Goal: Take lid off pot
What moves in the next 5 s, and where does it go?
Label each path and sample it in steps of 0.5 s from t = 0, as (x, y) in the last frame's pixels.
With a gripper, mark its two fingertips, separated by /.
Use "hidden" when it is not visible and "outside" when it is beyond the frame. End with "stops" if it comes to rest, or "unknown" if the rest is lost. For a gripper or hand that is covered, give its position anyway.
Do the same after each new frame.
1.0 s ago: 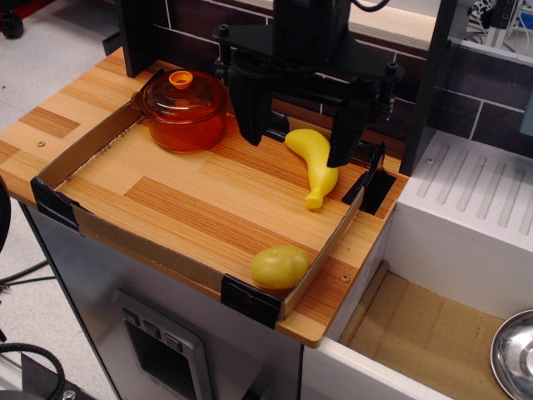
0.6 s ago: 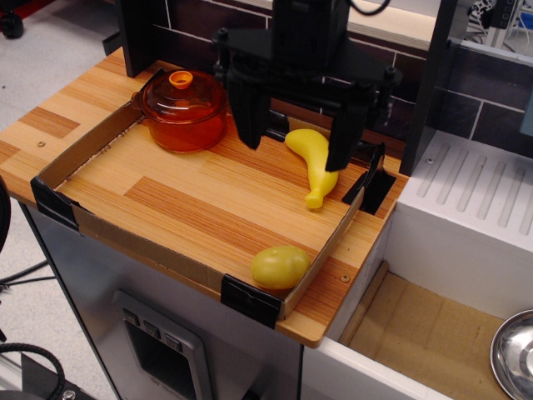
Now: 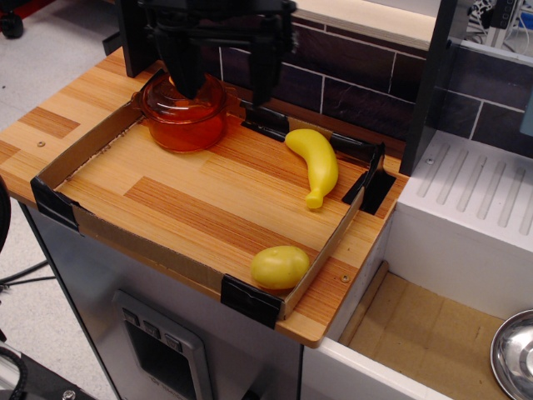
transparent orange pot lid: (184, 96) (184, 96) (184, 96) (184, 96) (184, 96) (187, 88) (192, 74) (207, 89) (213, 169) (227, 208) (227, 221)
black robot gripper: (189, 97)/(261, 104) (167, 90)/(232, 98) (155, 97)/(215, 105) (144, 85)/(201, 93) (151, 82)/(200, 88) (161, 74)/(201, 78) (172, 61)/(202, 63) (185, 78)/(215, 80) (190, 153)/(221, 157) (204, 193)/(239, 201) (198, 198)/(254, 212)

